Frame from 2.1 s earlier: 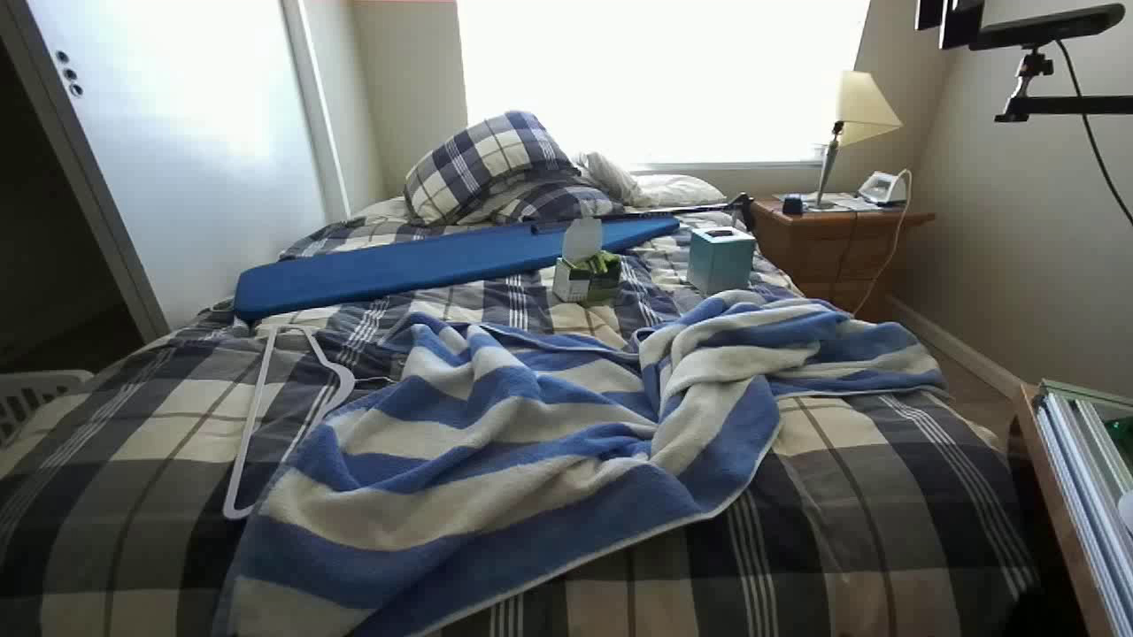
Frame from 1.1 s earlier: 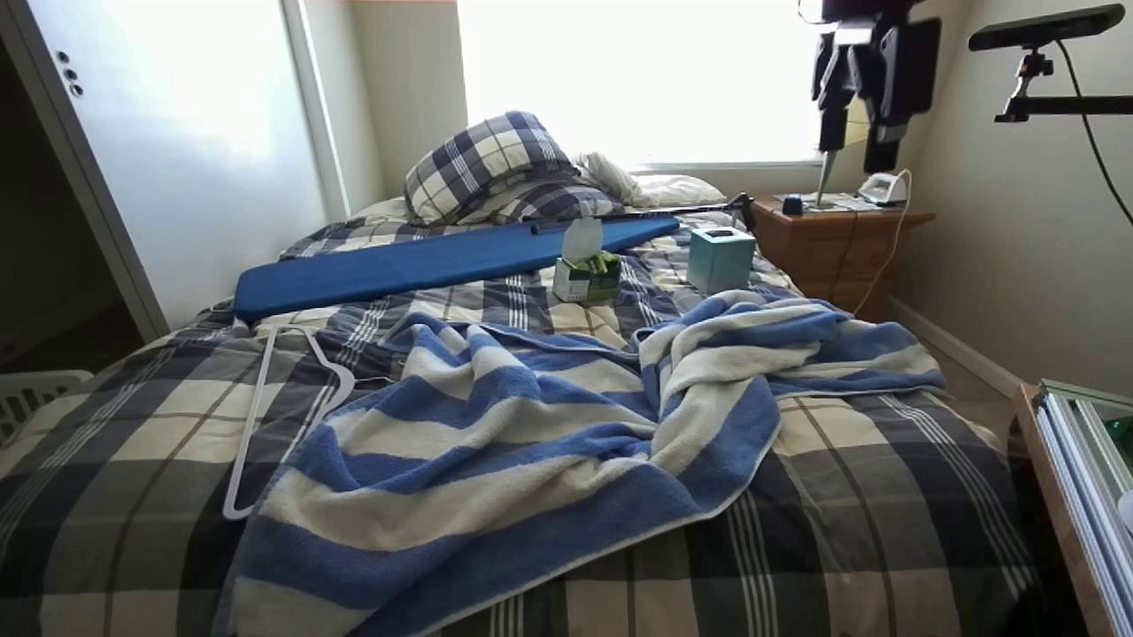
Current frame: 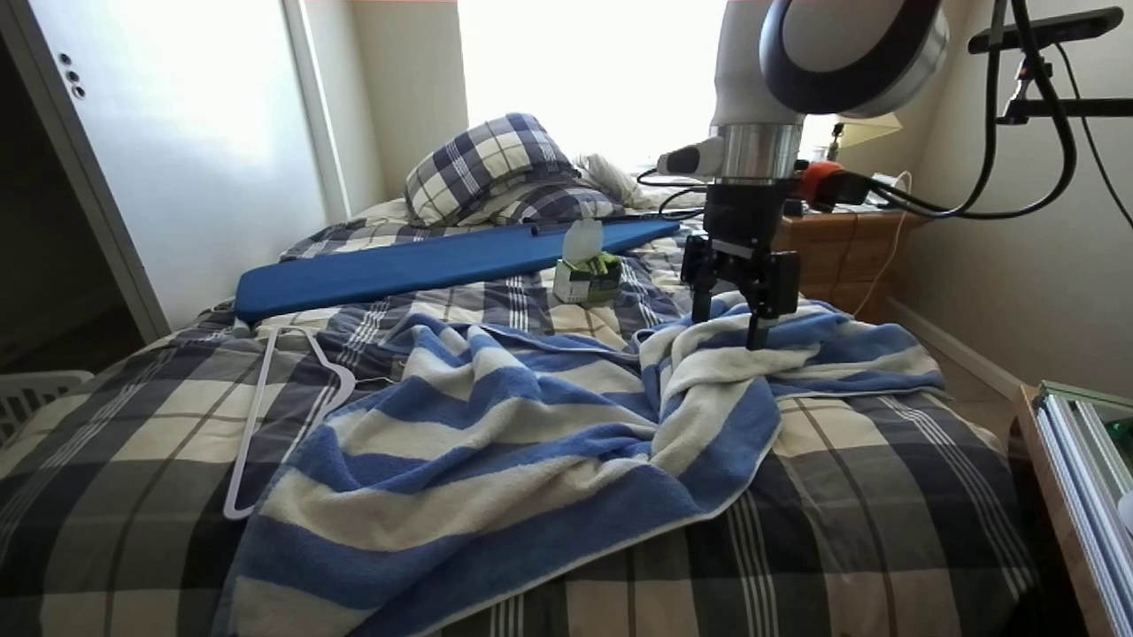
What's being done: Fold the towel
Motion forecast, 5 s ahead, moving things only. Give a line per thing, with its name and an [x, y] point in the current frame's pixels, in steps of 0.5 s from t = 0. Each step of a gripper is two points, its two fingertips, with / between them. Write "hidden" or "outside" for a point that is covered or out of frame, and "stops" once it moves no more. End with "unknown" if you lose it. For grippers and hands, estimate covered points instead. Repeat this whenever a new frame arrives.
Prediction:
blue and white striped towel: [552, 442] [552, 442] [552, 442] [552, 442] [552, 442] [552, 442] [548, 441] [540, 436] [531, 397] [544, 327] [583, 280]
gripper: [702, 323]/[753, 348] [688, 321]/[735, 349] [641, 348]/[682, 380] [644, 363]/[684, 393] [652, 361]/[697, 386] [664, 393]/[700, 410] [663, 400]/[673, 405] [640, 370]/[643, 374] [586, 245]/[586, 248] [608, 80]/[606, 82] outside

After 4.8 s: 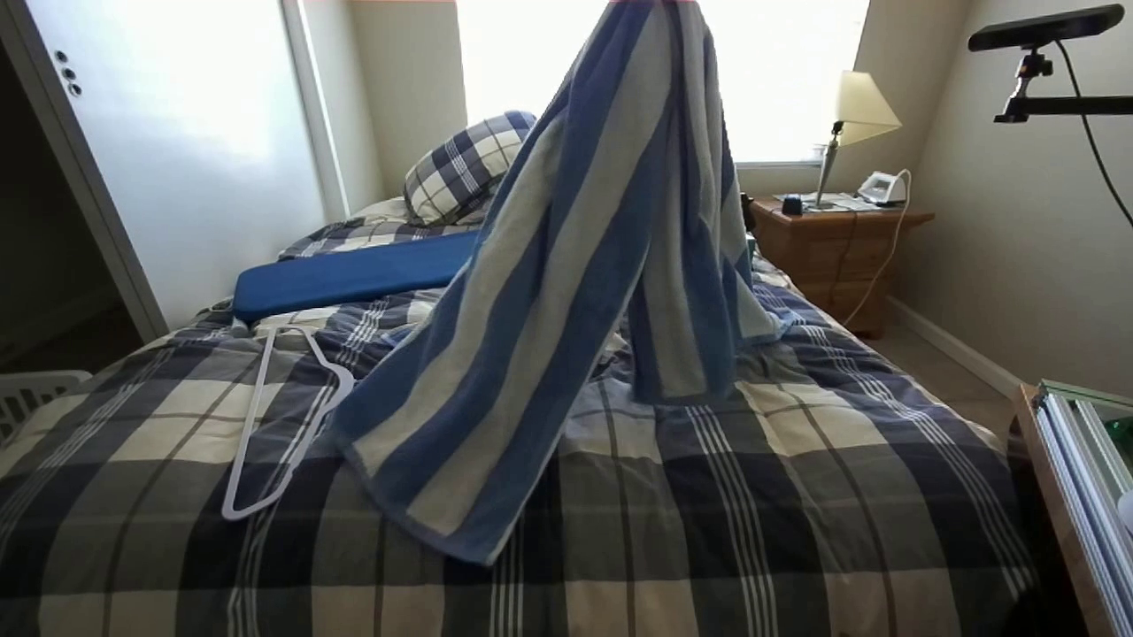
blue and white striped towel: [566, 288] [606, 269] [609, 262] [708, 188] [807, 115] [776, 182] [744, 249] [729, 299] [745, 306] [759, 312] [765, 321]
gripper: outside outside outside outside outside outside [696, 89]/[693, 90] [668, 186]/[665, 187] [725, 202]/[723, 205] [792, 220]/[789, 225] [819, 188]/[812, 209]

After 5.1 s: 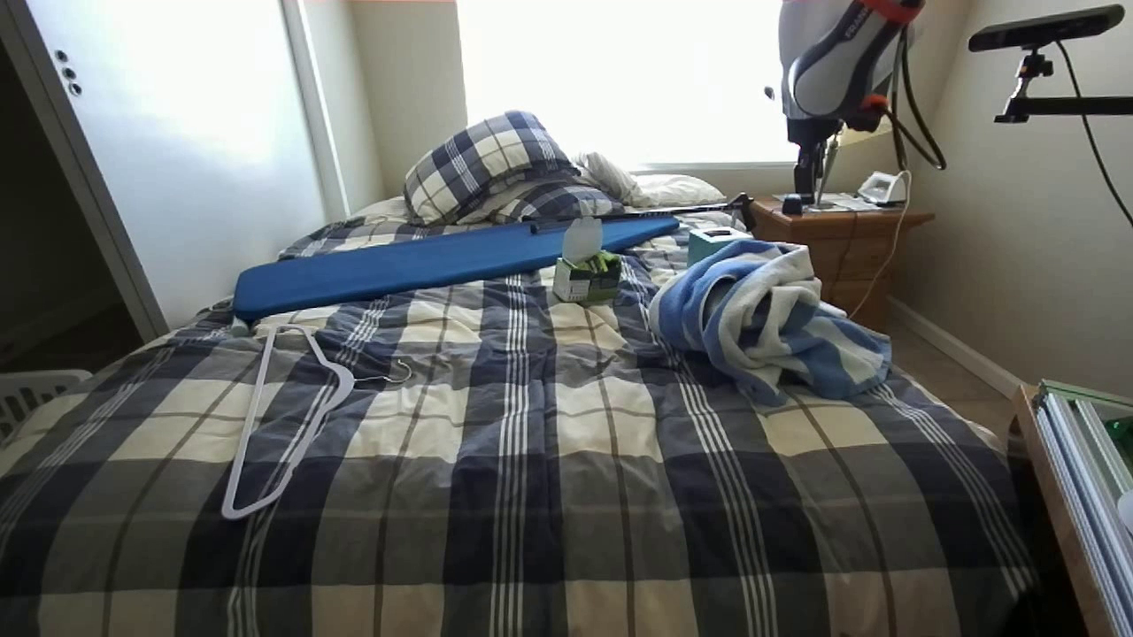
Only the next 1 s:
gripper: [817, 178]/[809, 203] [788, 182]/[777, 201] [717, 153]/[686, 152]

